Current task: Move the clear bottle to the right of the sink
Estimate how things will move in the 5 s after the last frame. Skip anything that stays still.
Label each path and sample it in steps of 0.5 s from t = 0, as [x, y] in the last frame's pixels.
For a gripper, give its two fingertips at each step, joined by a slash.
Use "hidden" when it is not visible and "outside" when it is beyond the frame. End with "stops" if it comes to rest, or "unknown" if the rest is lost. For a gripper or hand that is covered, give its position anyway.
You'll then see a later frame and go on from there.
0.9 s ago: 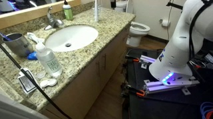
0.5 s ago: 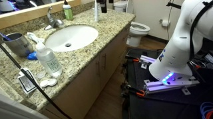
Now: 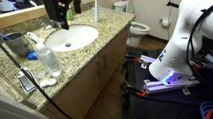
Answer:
clear Biotrue bottle: [49, 61] [49, 61] [49, 61] [49, 61] [49, 61] [51, 58] [53, 55] [57, 46] [66, 26] [100, 2] [118, 1]
robot gripper: [67, 29]/[79, 14] [57, 36]/[72, 20] [42, 59]/[63, 43] [40, 67]/[61, 49] [41, 65]/[59, 50] [44, 61]/[60, 48] [46, 56]/[60, 45] [49, 46]/[63, 37] [58, 23]/[72, 18] outside outside

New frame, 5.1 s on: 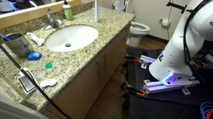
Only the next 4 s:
clear Biotrue bottle: [120, 1] [110, 5] [113, 7] [113, 12] [108, 13] [108, 15] [110, 15] stops
robot gripper: outside outside [117, 3]/[111, 2] [115, 9]/[110, 6] [110, 11]/[106, 8] [110, 12]/[107, 9] [111, 11]/[108, 9] [112, 11]/[108, 9] outside

